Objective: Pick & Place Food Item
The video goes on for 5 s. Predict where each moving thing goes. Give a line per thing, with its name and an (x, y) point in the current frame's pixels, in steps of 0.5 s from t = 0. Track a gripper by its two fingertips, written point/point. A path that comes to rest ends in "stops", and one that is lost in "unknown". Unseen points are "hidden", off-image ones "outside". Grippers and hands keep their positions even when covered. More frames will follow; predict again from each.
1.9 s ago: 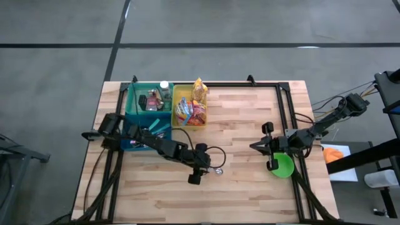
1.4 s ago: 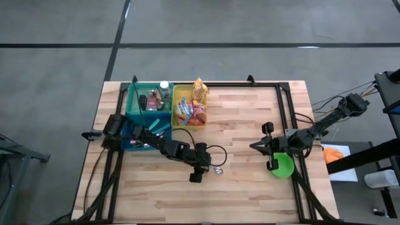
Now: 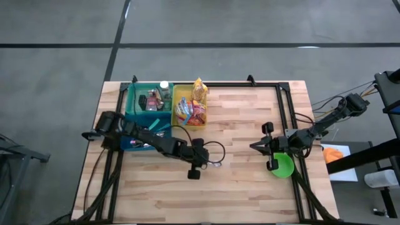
metal spoon: (208, 162) (183, 143) (157, 134) (152, 137) stops
robot's left gripper: (207, 163)/(207, 164) (188, 142)/(188, 143) (154, 130)/(155, 131) (147, 133)/(148, 134) (149, 135)/(151, 136) (149, 133)/(153, 137) (151, 132)/(155, 138) (164, 129)/(168, 135) (177, 136)/(176, 144) (168, 145)/(168, 146) (165, 148)/(165, 148)

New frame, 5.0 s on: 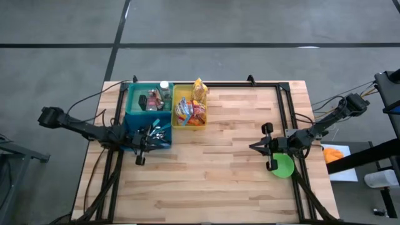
robot's left gripper: (165, 148)/(165, 148) (156, 145)/(156, 145) stops
robot's right gripper: (249, 147)/(249, 146) (249, 147)/(249, 146) (249, 147)/(249, 147) (249, 147)/(249, 147) (249, 147)/(249, 147) (252, 154)/(252, 154) (256, 157)/(256, 156) (263, 152)/(263, 152) stops

